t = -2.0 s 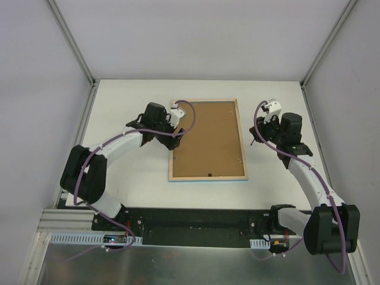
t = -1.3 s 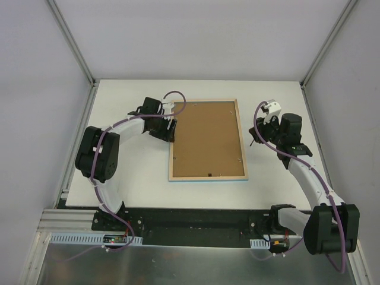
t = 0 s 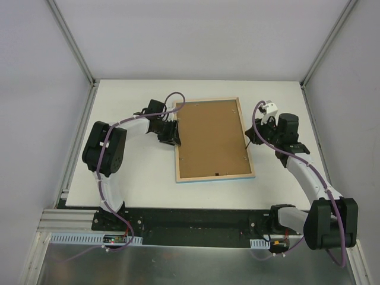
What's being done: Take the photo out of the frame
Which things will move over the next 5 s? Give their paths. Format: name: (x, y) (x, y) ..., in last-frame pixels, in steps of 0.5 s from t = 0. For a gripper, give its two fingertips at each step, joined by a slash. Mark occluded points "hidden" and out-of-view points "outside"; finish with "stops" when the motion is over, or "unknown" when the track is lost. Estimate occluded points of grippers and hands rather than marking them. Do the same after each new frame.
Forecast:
wooden picture frame: (211, 140) (215, 140) (215, 140) (215, 140) (216, 140) (221, 141) (226, 141) stops
thin black screwdriver: (252, 138) (235, 124) (221, 111) (214, 103) (211, 106) (211, 105) (211, 103) (210, 104) (209, 105) stops
robot's left gripper: (176, 144)/(181, 144) (179, 145)/(184, 146) (174, 129)/(182, 129) (173, 131)/(180, 131) (179, 128)/(184, 128) (186, 130)/(190, 130) (189, 129)/(194, 129) (190, 131)/(195, 131) (191, 133)/(197, 132) (189, 130)/(195, 128) (185, 124)/(192, 121)
robot's right gripper: (245, 132)/(248, 131) (227, 117)/(230, 116) (216, 103)/(219, 101) (210, 93)/(213, 93) (209, 97)/(212, 97) (211, 90)/(215, 90) (210, 95)/(213, 96) (204, 93)/(207, 94) (201, 100)/(204, 101) stops

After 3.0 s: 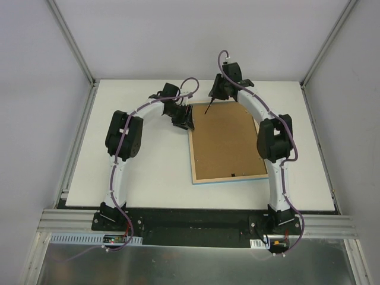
thin black screwdriver: (211, 103) (210, 104) (209, 105) (209, 106) (208, 106) (207, 107) (207, 108) (206, 109) (205, 109) stops
robot's left gripper: (189, 129)/(194, 129) (190, 131)/(195, 131) (191, 133)/(197, 132) (189, 130)/(195, 129) (185, 124)/(192, 121) (185, 120)/(192, 116) (188, 118)/(193, 115) stops
robot's right gripper: (210, 95)/(213, 96) (204, 93)/(207, 94) (201, 100)/(204, 101) (201, 100)/(204, 102) (201, 100)/(204, 102) (201, 102)/(204, 104) stops

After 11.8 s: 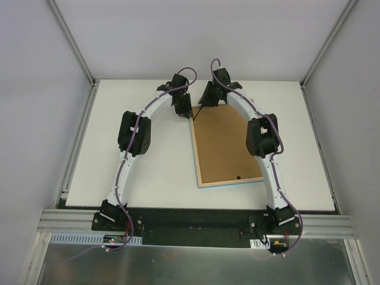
robot's right gripper: (200, 103)/(203, 105) (201, 105)/(204, 106) (201, 105)/(203, 106) (201, 105)/(203, 106) (199, 105)/(202, 107) (199, 105)/(202, 106) (199, 105)/(201, 106) (201, 103)/(203, 104) (207, 100)/(209, 101) stops

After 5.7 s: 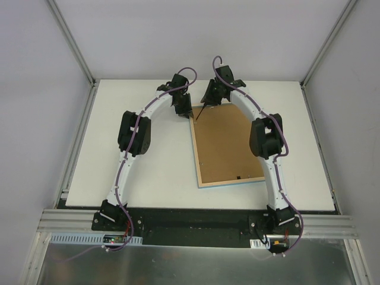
thin black screwdriver: (202, 109) (201, 111) (200, 112) (200, 111) (200, 111) (200, 111) (201, 110) (210, 108) (234, 113) (228, 114) (217, 112)
robot's right gripper: (202, 102)/(205, 103) (201, 103)/(204, 105) (200, 105)/(203, 106) (200, 104)/(203, 105) (200, 104)/(203, 105) (199, 104)/(202, 105) (198, 105)/(201, 106) (209, 98)/(212, 100) (231, 107)/(234, 108) (224, 106)/(227, 106) (214, 110)/(217, 110)

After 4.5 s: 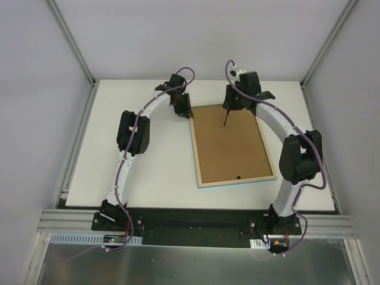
thin black screwdriver: (227, 114) (216, 112) (206, 109) (203, 111) (203, 111) (203, 111) (203, 112) (203, 113) (204, 112) (205, 110) (205, 109)
robot's right gripper: (224, 106)/(227, 106) (213, 109)/(216, 110) (205, 101)/(208, 103) (201, 104)/(204, 105) (201, 104)/(203, 106) (201, 105)/(204, 106) (202, 106)/(204, 108) (202, 107)/(205, 108) (203, 107)/(205, 108) (204, 103)/(207, 105) (204, 103)/(207, 104)

